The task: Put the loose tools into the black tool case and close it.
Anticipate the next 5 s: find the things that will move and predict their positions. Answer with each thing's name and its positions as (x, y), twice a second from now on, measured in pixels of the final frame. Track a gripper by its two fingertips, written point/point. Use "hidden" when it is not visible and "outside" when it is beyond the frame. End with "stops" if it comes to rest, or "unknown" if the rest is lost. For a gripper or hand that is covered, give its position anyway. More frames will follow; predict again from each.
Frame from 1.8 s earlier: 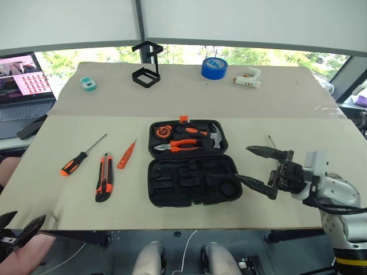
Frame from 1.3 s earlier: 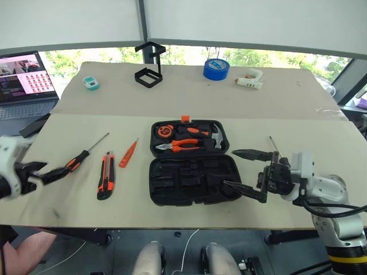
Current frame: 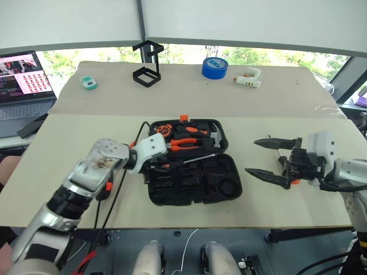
black and orange screwdriver: (288, 164) (288, 164) (288, 164) (288, 164) (288, 164) (288, 164) (288, 164) (284, 150) (233, 151) (202, 161) (205, 167)
left gripper: (181, 163)/(179, 166) (183, 161)/(182, 165) (184, 160)/(182, 164) (186, 160)/(184, 164) (165, 160)/(169, 176) (130, 166)/(139, 193) (152, 167)/(160, 196) (157, 164)/(165, 193) (144, 167)/(154, 194) (136, 170)/(149, 195) (135, 168)/(150, 192)
right gripper: (253, 142)/(245, 169) (251, 149)/(243, 175) (251, 157)/(243, 181) (251, 163)/(244, 186) (284, 180)/(269, 197) (327, 212)/(302, 218) (308, 179)/(287, 185) (296, 154)/(283, 160) (245, 148)/(240, 158) (211, 155)/(208, 163) (206, 163)/(203, 167)

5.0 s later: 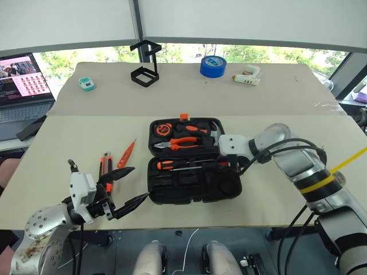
orange voltage tester pen: (129, 155) (129, 155) (129, 155) (129, 155) (129, 155) (129, 155) (129, 155) (129, 155) (153, 161) (173, 171) (177, 176)
left gripper: (135, 168)/(150, 192) (138, 167)/(152, 192) (138, 167)/(152, 191) (130, 169)/(144, 193) (98, 168)/(118, 184) (67, 167)/(91, 175) (107, 152)/(127, 159) (126, 152)/(137, 155) (150, 157)/(151, 163) (173, 167)/(171, 176) (179, 173)/(178, 182)
right gripper: (206, 163)/(203, 167) (204, 163)/(201, 167) (200, 164)/(198, 168) (201, 162)/(198, 168) (222, 150)/(215, 163) (243, 137)/(232, 159) (237, 132)/(226, 157) (235, 135)/(224, 160) (244, 146)/(235, 174) (249, 153)/(241, 183) (248, 153)/(240, 182)

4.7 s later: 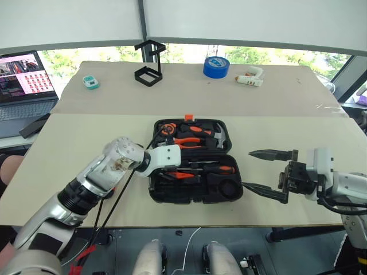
orange and black utility knife: (107, 177) hidden (107, 177) (107, 177) (107, 177) (107, 177) (107, 177) (107, 177) (122, 177) (164, 182) (191, 192)
left gripper: (178, 172)/(177, 180) (179, 173)/(178, 183) (182, 160)/(180, 174) (183, 171)/(182, 174) (140, 166)/(146, 173) (72, 175)/(92, 186) (68, 187)/(93, 189) (96, 182)/(118, 177) (118, 176)/(127, 180) (158, 179)/(161, 193) (188, 183)/(189, 197)
right gripper: (248, 154)/(241, 183) (248, 152)/(239, 181) (247, 154)/(239, 181) (246, 147)/(236, 174) (250, 150)/(241, 177) (252, 155)/(245, 183) (242, 155)/(236, 184) (229, 151)/(226, 182) (237, 151)/(232, 182) (254, 160)/(248, 192) (261, 170)/(254, 201)

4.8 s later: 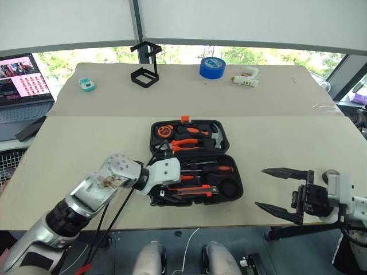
black electrical tape roll: (333, 178) (333, 178) (333, 178) hidden hidden (333, 178) (333, 178) (335, 179) (334, 177) (261, 174) (237, 182)
left gripper: (186, 187)/(186, 201) (192, 177)/(194, 192) (199, 167)/(201, 183) (197, 182)/(197, 189) (195, 189)/(195, 194) (175, 160)/(179, 181) (176, 163)/(179, 190) (180, 166)/(185, 198) (184, 166)/(191, 199) (176, 171)/(183, 204) (171, 178)/(177, 211)
right gripper: (261, 171)/(255, 202) (261, 168)/(252, 199) (260, 165)/(250, 195) (260, 164)/(250, 193) (260, 164)/(249, 193) (309, 174)/(291, 196) (337, 170)/(316, 187) (346, 173)/(325, 185) (335, 176)/(323, 182) (261, 176)/(258, 182) (237, 184)/(234, 191)

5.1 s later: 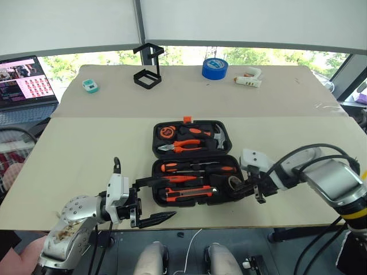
black and orange screwdriver: (187, 166) (187, 166) (187, 166) (190, 167) (191, 173) (189, 175) (190, 175) (192, 173) (191, 170) (189, 171) (188, 172)
black and orange screwdriver: (209, 171) (209, 171) (209, 171) (212, 172) (215, 179) (212, 181) (214, 181) (215, 180) (214, 171) (212, 174) (210, 176)
orange voltage tester pen: (177, 179) (177, 179) (177, 179) (181, 180) (182, 187) (179, 188) (181, 188) (183, 187) (184, 181) (181, 185) (180, 187)
orange and black utility knife: (190, 193) (190, 193) (190, 193) (193, 195) (193, 203) (191, 205) (192, 205) (194, 202) (197, 192) (194, 198) (192, 202)
black electrical tape roll: (236, 184) (232, 188) (232, 188) (236, 190) (239, 199) (236, 200) (238, 201) (239, 199) (242, 184) (238, 189) (236, 192)
black tool case: (196, 164) (196, 164) (196, 164) (200, 165) (202, 172) (200, 174) (201, 174) (203, 172) (202, 162) (199, 168) (198, 171)
left gripper: (170, 180)/(177, 213) (161, 180)/(172, 209) (148, 160)/(153, 168) (156, 157)/(158, 160) (156, 164)/(158, 167) (144, 152)/(158, 157) (154, 151)/(164, 155) (162, 150)/(165, 154) (155, 149)/(161, 153) (145, 155)/(157, 169) (133, 157)/(150, 171)
right gripper: (236, 186)/(232, 194) (234, 186)/(234, 198) (240, 160)/(238, 165) (236, 155)/(235, 158) (241, 163)/(241, 166) (251, 146)/(240, 153) (242, 144)/(234, 150) (237, 145)/(232, 150) (235, 140)/(231, 147) (244, 149)/(239, 167) (251, 146)/(242, 166)

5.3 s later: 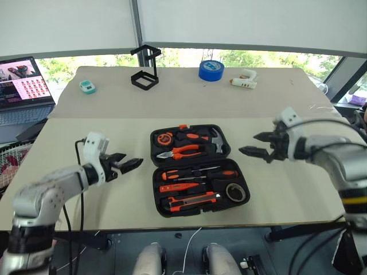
black and orange screwdriver: (188, 172) (188, 172) (189, 172) (183, 166) (178, 161) hidden hidden hidden hidden hidden hidden
black and orange screwdriver: (210, 176) (210, 176) (210, 175) (205, 170) (200, 166) hidden hidden hidden hidden hidden hidden
orange voltage tester pen: (180, 187) (180, 187) (181, 186) (175, 180) (169, 175) hidden hidden hidden hidden hidden hidden
orange and black utility knife: (192, 202) (192, 202) (193, 201) (187, 195) (180, 190) hidden hidden hidden hidden hidden hidden
black electrical tape roll: (236, 192) (236, 192) (237, 192) (230, 187) (224, 183) hidden hidden hidden hidden hidden hidden
black tool case: (198, 171) (198, 171) (198, 170) (192, 159) (189, 162) (193, 188) (192, 189) (188, 180) (183, 162) stops
left gripper: (127, 155)/(143, 159) (147, 152)/(157, 155) (154, 153)/(159, 156) (146, 145)/(151, 148) (133, 150)/(140, 156) (123, 166)/(132, 175) (134, 153)/(138, 158) (148, 165)/(148, 168) (149, 163)/(150, 166) (170, 151)/(171, 154) (194, 155)/(195, 158)
right gripper: (253, 137)/(239, 150) (234, 143)/(225, 148) (229, 140)/(222, 146) (229, 135)/(225, 140) (233, 144)/(232, 150) (244, 182)/(244, 189) (245, 209)/(243, 212) (219, 196)/(218, 199) (219, 160)/(218, 162) (223, 167)/(222, 169) (221, 176)/(220, 179)

